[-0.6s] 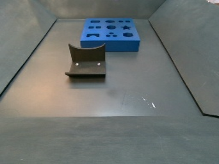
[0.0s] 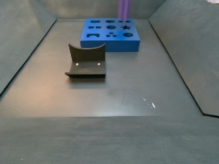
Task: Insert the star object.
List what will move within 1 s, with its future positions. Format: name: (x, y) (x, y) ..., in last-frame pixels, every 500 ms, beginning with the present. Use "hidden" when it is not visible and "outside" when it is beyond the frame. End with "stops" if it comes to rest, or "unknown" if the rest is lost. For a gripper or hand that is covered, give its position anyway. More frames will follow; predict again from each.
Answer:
purple star peg: (124, 8) (128, 13) (129, 16)

